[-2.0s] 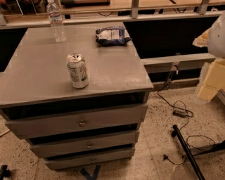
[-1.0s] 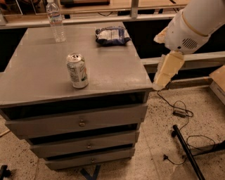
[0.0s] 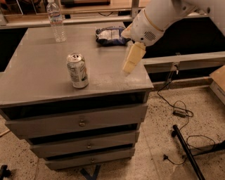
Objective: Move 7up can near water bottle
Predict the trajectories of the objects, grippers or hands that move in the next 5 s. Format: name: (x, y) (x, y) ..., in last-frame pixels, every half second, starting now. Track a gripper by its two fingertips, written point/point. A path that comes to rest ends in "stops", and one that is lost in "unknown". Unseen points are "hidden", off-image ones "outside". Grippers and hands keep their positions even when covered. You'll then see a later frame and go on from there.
silver 7up can: (77, 71) (77, 71) (77, 71) (77, 71) (77, 71) (77, 71) (77, 71) (77, 71) (76, 72) (77, 70) (81, 46)
robot gripper: (125, 74)/(122, 34) (96, 59)/(95, 16) (85, 59)/(86, 18) (83, 67)/(86, 30) (76, 75)/(80, 41) (71, 78)/(76, 45) (71, 80)/(78, 46) (66, 75)/(72, 50) (64, 69)/(66, 54) (65, 66)/(67, 53) (69, 40)/(72, 28)

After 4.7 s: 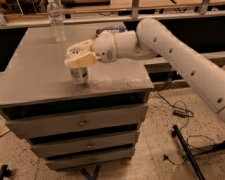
silver 7up can: (78, 67) (82, 36) (83, 26) (82, 26) (80, 25) (80, 21) (77, 20) (73, 20) (75, 23) (74, 28) (75, 31)
robot gripper: (66, 63)/(68, 50) (70, 29)/(74, 17) (71, 18)/(76, 6) (70, 18)/(74, 7) (68, 17)/(73, 8) (68, 12)/(73, 4) (65, 10)/(71, 4) (62, 10)/(68, 5) (64, 13)/(70, 8) (64, 18)/(70, 13) (65, 21)/(71, 17)

